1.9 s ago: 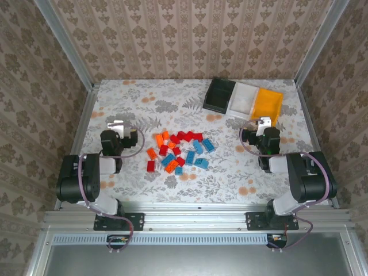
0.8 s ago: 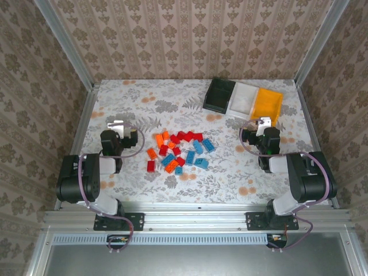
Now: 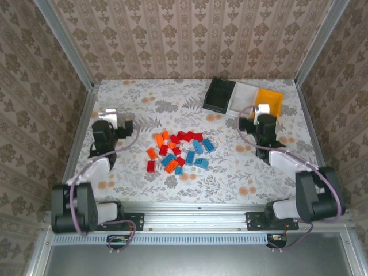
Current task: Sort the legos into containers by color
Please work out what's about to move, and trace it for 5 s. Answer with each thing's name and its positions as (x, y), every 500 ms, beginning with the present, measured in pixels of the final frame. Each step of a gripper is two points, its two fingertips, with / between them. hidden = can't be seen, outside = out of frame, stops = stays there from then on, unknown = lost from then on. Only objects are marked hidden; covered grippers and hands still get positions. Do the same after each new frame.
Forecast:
black bin: (219, 95) (219, 95) (219, 95) (216, 94) (180, 108) (169, 108) (169, 105) (167, 107) stops
white bin: (243, 101) (243, 101) (243, 101) (240, 100) (205, 109) (193, 109) stops
yellow bin: (267, 107) (267, 107) (267, 107) (264, 106) (230, 110) (218, 110) (218, 108) stops
robot's left gripper: (106, 120)/(127, 120) (96, 109)/(111, 99) (139, 109)/(152, 104) (144, 118)/(158, 113) (141, 134)/(155, 128) (137, 137)/(151, 131) (137, 137)/(151, 131) (137, 137)/(152, 131) (160, 155)/(174, 149) (158, 151)/(172, 145) (147, 151)/(161, 143)
robot's right gripper: (244, 117)/(265, 117) (266, 102)/(284, 110) (271, 108)/(284, 115) (272, 113)/(276, 115) (238, 116)/(240, 116) (230, 115)/(232, 115) (228, 113)/(230, 113) (222, 106)/(235, 107) (206, 144)/(219, 141) (207, 155)/(219, 152) (207, 147)/(214, 145)

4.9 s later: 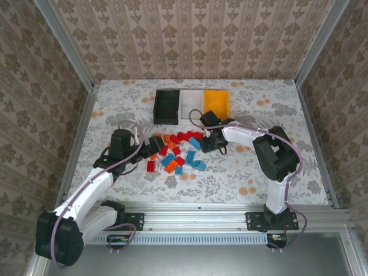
robot's left gripper: (149, 150)/(163, 142) (143, 154)/(156, 145) (143, 160)/(156, 150) (141, 158)/(154, 147) (126, 169)/(137, 154) (132, 170)/(143, 159) (140, 166)/(153, 161) (147, 169)/(155, 167) (148, 166)/(153, 165) (154, 133)/(160, 133) (167, 107)/(173, 107)
robot's right gripper: (206, 148)/(215, 145) (214, 137)/(220, 136) (213, 103)/(219, 102) (211, 108)/(221, 107) (170, 152)/(180, 147) (168, 165)/(178, 160) (193, 147)/(204, 144) (201, 144)/(213, 142) (202, 143)/(213, 141) (204, 142)/(216, 140) (216, 141)/(227, 141)

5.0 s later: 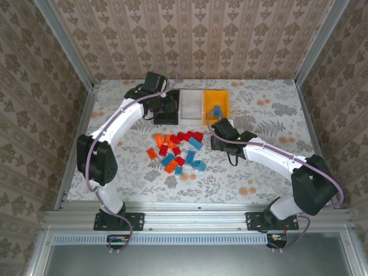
orange curved brick: (159, 140) (159, 140) (159, 140) (159, 140) hidden hidden (160, 141) (161, 140) (172, 124) (187, 113) (193, 113)
robot's left gripper: (167, 107)/(173, 107) (170, 103)/(175, 103) (166, 110)/(175, 109) (158, 109)/(172, 105) (129, 162)/(144, 151) (122, 165)/(136, 152) (123, 166)/(136, 152) (123, 165)/(137, 152) (127, 154)/(139, 141) (148, 151)/(162, 142) (148, 153)/(163, 144)
robot's right gripper: (216, 141)/(227, 141) (218, 145)/(229, 145) (219, 142)/(231, 142) (210, 133)/(223, 133) (165, 136)/(176, 133) (153, 138)/(164, 134) (154, 137)/(163, 134) (156, 137)/(162, 135) (165, 113)/(171, 112) (193, 104)/(200, 104) (188, 107)/(197, 106)

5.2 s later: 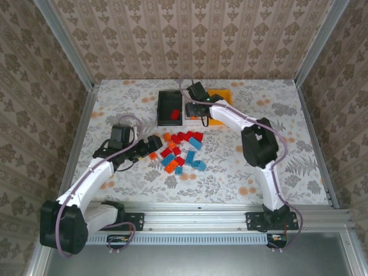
blue sloped brick: (199, 166) (199, 166) hidden hidden hidden hidden hidden (215, 112) stops
robot's left gripper: (147, 152)/(161, 144) (151, 165)/(165, 157) (151, 165)/(165, 158) (147, 167)/(162, 160) (152, 156)/(166, 148) (153, 150)/(166, 140) (152, 145)/(165, 137) (145, 168)/(158, 161) (142, 158)/(158, 153) (143, 155)/(158, 150) (147, 154)/(153, 152)
robot's right gripper: (190, 111)/(200, 109) (196, 155)/(210, 150) (197, 173)/(210, 166) (199, 163)/(205, 160) (213, 114)/(220, 114) (214, 104)/(223, 103) (210, 110)/(221, 110) (190, 144)/(200, 142) (199, 147)/(209, 146) (210, 147)/(221, 146) (220, 145)/(231, 145)

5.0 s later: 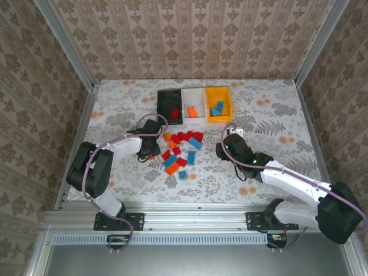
orange rectangular brick: (151, 155) hidden hidden hidden (200, 112) stops
long blue brick: (191, 158) (191, 158) (191, 158) (191, 158) (191, 158) (191, 158) hidden (191, 158) (194, 157) (202, 143) (213, 115)
robot's left gripper: (147, 154)/(153, 152) (158, 134)/(164, 133) (192, 101)/(197, 101) (193, 103)/(204, 103) (184, 101)/(201, 101) (151, 162)/(166, 160) (152, 164)/(168, 162) (144, 165)/(162, 162) (142, 168)/(160, 165) (149, 167)/(166, 164) (163, 164)/(178, 160)
robot's right gripper: (221, 145)/(231, 145) (224, 147)/(235, 147) (230, 146)/(241, 147) (231, 147)/(243, 148) (220, 151)/(233, 151) (189, 155)/(197, 153) (193, 154)/(206, 153) (187, 152)/(199, 151) (191, 153)/(197, 153) (200, 131)/(207, 130) (219, 98)/(225, 98)

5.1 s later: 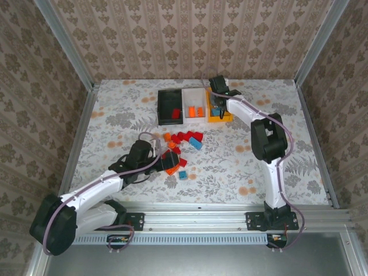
blue rounded brick: (195, 143) (195, 143) (195, 143) (195, 143) (194, 143) (193, 142) (199, 126) hidden hidden hidden (210, 102)
robot's left gripper: (163, 163)/(178, 159) (161, 163)/(176, 158) (158, 162)/(173, 158) (155, 162)/(171, 158) (154, 162)/(170, 158) (153, 163)/(169, 159) (152, 162)/(167, 158) (149, 163)/(164, 157) (149, 164)/(165, 158) (154, 159)/(170, 156) (160, 167)/(178, 168)
robot's right gripper: (217, 99)/(223, 99) (213, 99)/(224, 98) (195, 140)/(207, 135) (193, 149)/(203, 145) (192, 150)/(198, 147) (192, 151)/(196, 149) (193, 136)/(198, 134) (215, 104)/(220, 103) (211, 103)/(220, 102) (202, 124)/(213, 122) (216, 140)/(227, 138)

